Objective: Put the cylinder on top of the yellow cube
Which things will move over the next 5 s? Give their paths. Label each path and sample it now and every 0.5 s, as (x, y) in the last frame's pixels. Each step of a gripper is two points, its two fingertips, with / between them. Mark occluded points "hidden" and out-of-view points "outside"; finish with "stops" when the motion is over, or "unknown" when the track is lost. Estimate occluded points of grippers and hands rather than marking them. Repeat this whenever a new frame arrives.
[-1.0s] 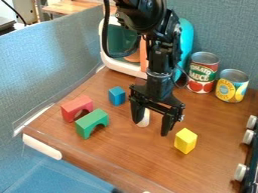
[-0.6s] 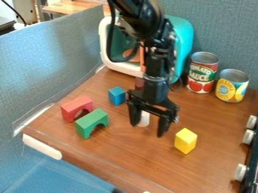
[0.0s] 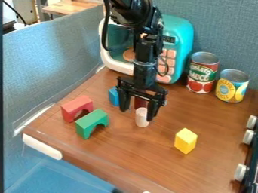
light wooden cylinder: (142, 117) (142, 117) (143, 113) (144, 110) (166, 114) (181, 127) (178, 122) (183, 124) (186, 129) (188, 130) (185, 128)
black robot gripper: (124, 111)/(150, 120) (129, 115)/(152, 124) (132, 115)/(152, 122) (135, 114)/(152, 120) (156, 118)/(174, 127) (170, 130)/(188, 141) (168, 125)/(184, 135) (172, 127)/(189, 137) (176, 131)/(192, 141) (178, 132)/(194, 142) (175, 130)/(191, 140)

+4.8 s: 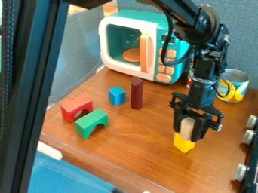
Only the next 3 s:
yellow cube: (185, 140) (185, 139) (186, 140) (188, 141) stops
black robot gripper: (178, 131)/(194, 141) (173, 129)/(189, 139) (175, 130)/(190, 139) (176, 130)/(192, 140) (171, 125)/(191, 137) (164, 119)/(190, 133) (160, 116)/(189, 131)

